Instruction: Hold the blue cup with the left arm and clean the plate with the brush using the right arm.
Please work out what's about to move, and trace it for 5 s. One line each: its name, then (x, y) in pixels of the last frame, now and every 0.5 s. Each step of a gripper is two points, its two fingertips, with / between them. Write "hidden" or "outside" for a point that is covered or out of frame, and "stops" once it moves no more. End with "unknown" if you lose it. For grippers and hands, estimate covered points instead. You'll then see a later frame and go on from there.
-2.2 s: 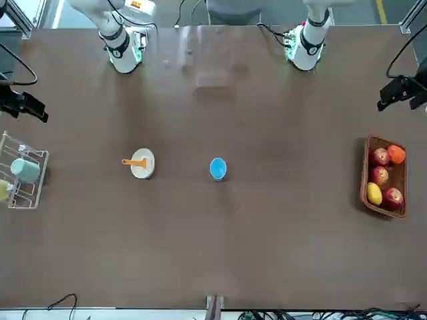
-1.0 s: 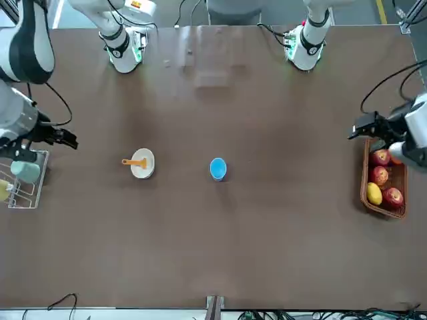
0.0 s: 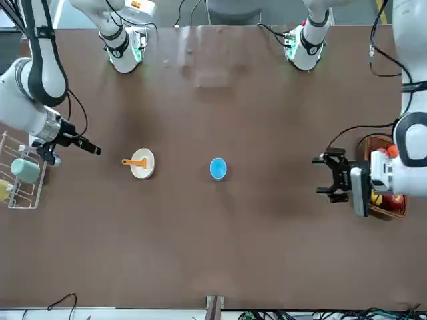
left gripper: (99, 155)/(101, 149) (110, 155)/(113, 150) (117, 159)/(119, 154) (122, 162)/(124, 157) (128, 164)/(130, 159) stops
right gripper: (312, 161)/(316, 191) (285, 170)/(284, 199) (266, 163)/(264, 192) (251, 159)/(250, 186) (239, 159)/(239, 185) (231, 159)/(231, 184) (226, 158)/(226, 183) (223, 158)/(223, 184) (221, 159)/(220, 184) (219, 159)/(218, 184) (218, 159)/(217, 184)

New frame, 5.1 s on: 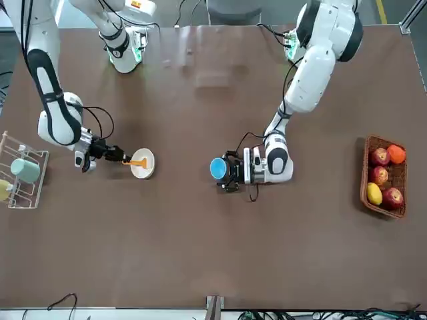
orange-handled brush: (137, 163) (137, 163) (137, 163) (137, 164) (139, 163) (144, 154) (157, 149) (169, 144) (182, 139) (190, 141) (198, 142)
left gripper: (129, 163)/(131, 158) (129, 163)/(131, 159) (129, 163)/(131, 159) (128, 163)/(130, 160) (129, 161)/(131, 157) (133, 153)/(135, 149) (147, 147)/(149, 144) (160, 141)/(162, 138) (173, 135)/(175, 132) (181, 137)/(184, 133) (190, 138)/(192, 135)

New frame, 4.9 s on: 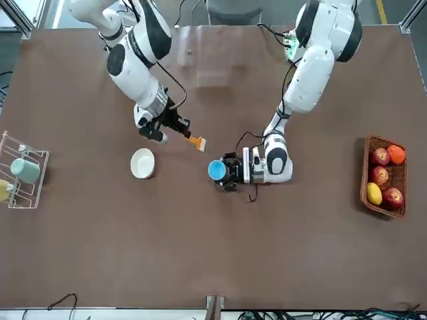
orange-handled brush: (196, 142) (203, 145) (207, 152) (209, 156) (210, 161) (210, 162) (212, 164) stops
left gripper: (188, 138)/(191, 135) (195, 141)/(198, 138) (200, 146)/(202, 144) (202, 150)/(205, 148) (204, 154)/(206, 152) (204, 155)/(207, 153) (205, 156)/(209, 154) (207, 158)/(210, 156) stops

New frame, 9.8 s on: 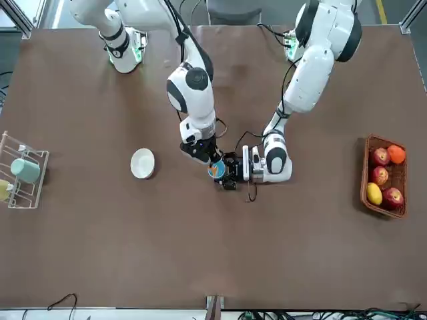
orange-handled brush: (213, 169) (208, 173) (190, 180) (168, 185) (149, 178) (134, 167) (129, 166) (125, 164) stops
left gripper: (209, 165)/(213, 163) (204, 169)/(207, 167) (184, 176)/(187, 173) (161, 183)/(165, 180) (142, 177)/(145, 174) (127, 168)/(129, 164) (122, 166)/(124, 163) (117, 165)/(119, 161) stops
right gripper: (216, 161)/(215, 181) (216, 161)/(215, 181) (216, 161)/(215, 181) (216, 160)/(215, 183) (216, 159)/(216, 183) (218, 159)/(218, 183) (221, 159)/(221, 184) (223, 160)/(224, 184) (234, 161)/(235, 185) (255, 165)/(255, 190) (284, 166)/(283, 192)

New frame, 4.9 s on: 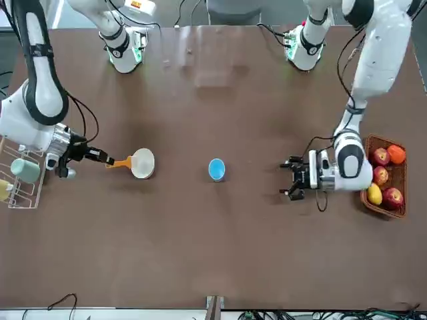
orange-handled brush: (123, 163) (126, 168) (129, 167) (132, 163) (134, 160) (136, 161) (137, 162) (138, 161) (139, 164) stops
left gripper: (113, 165)/(115, 160) (116, 169)/(118, 164) (119, 167)/(121, 163) (122, 164)/(124, 159) (125, 160)/(127, 156) (126, 161)/(128, 157) (128, 162)/(130, 158) (129, 161)/(132, 156) stops
right gripper: (280, 166)/(280, 191) (298, 165)/(298, 193) (308, 161)/(310, 191) (320, 164)/(326, 195) (332, 166)/(341, 197) (338, 166)/(354, 190) (346, 166)/(360, 179) (358, 164)/(367, 168) (367, 152)/(373, 156) (370, 141)/(373, 147) (370, 137)/(373, 143)

